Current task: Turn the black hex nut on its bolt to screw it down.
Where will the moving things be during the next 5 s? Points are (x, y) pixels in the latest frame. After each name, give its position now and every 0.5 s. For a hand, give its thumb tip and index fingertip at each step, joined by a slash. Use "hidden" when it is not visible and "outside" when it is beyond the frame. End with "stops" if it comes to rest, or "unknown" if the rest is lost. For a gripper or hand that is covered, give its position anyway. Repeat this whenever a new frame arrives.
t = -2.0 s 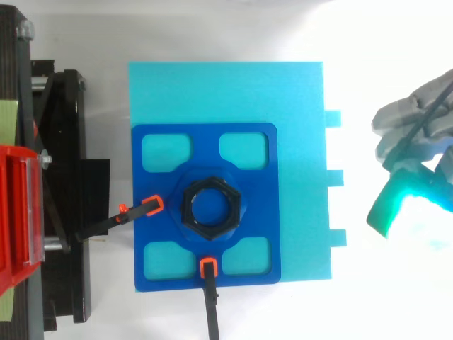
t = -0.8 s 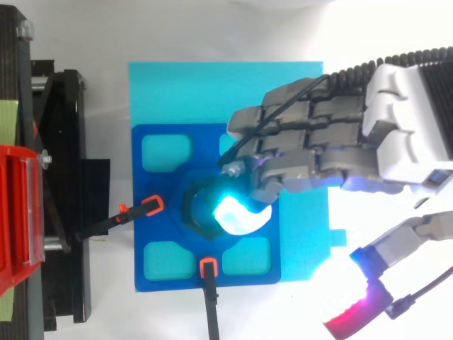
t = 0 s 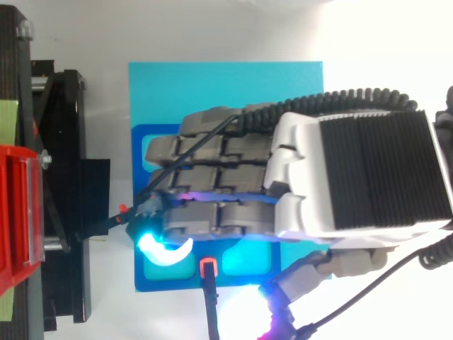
five-fingered robot hand: (230, 336)/(154, 254) (205, 337)/(135, 268) (196, 339)/(138, 276) (201, 339)/(153, 278) (203, 332)/(158, 272) (208, 312)/(163, 253) (210, 293)/(161, 234) (213, 280)/(158, 220) (212, 278)/(152, 214) (211, 275)/(146, 208) (206, 306)/(142, 236)

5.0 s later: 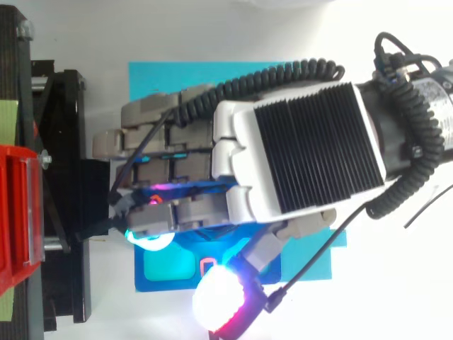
five-fingered robot hand: (206, 310)/(142, 239) (200, 320)/(144, 256) (200, 312)/(159, 249) (209, 299)/(161, 239) (219, 255)/(163, 198) (225, 229)/(172, 170) (216, 248)/(157, 186) (215, 299)/(149, 241) (216, 290)/(156, 235) (218, 280)/(163, 228) (226, 213)/(174, 161)

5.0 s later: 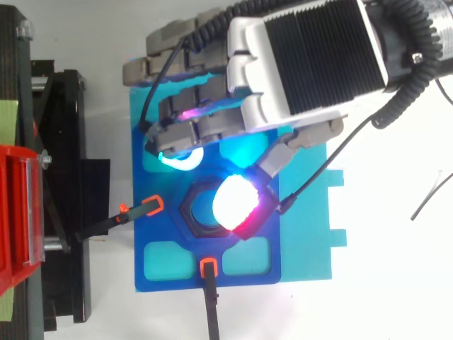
five-fingered robot hand: (226, 213)/(174, 161) (214, 236)/(154, 175) (199, 290)/(143, 229) (200, 316)/(153, 257) (206, 314)/(162, 257) (210, 294)/(162, 238) (215, 270)/(163, 217) (217, 254)/(161, 200) (210, 262)/(150, 205) (203, 283)/(147, 227) (205, 307)/(156, 250)

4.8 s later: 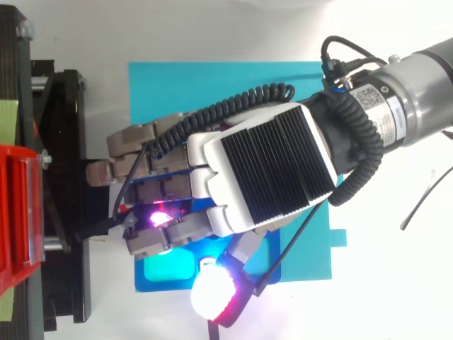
five-fingered robot hand: (204, 302)/(154, 246) (206, 314)/(159, 256) (212, 297)/(160, 242) (221, 288)/(159, 235) (230, 278)/(158, 228) (231, 271)/(158, 228) (229, 266)/(158, 229) (227, 261)/(159, 231) (226, 265)/(158, 233) (228, 285)/(144, 245) (261, 287)/(162, 240)

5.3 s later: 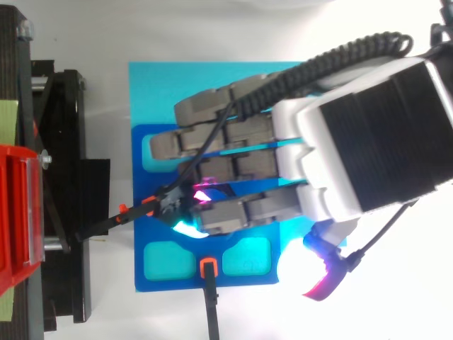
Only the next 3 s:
five-fingered robot hand: (293, 276)/(189, 228) (325, 222)/(227, 195) (352, 225)/(265, 196) (354, 249)/(260, 218) (355, 259)/(256, 225) stops

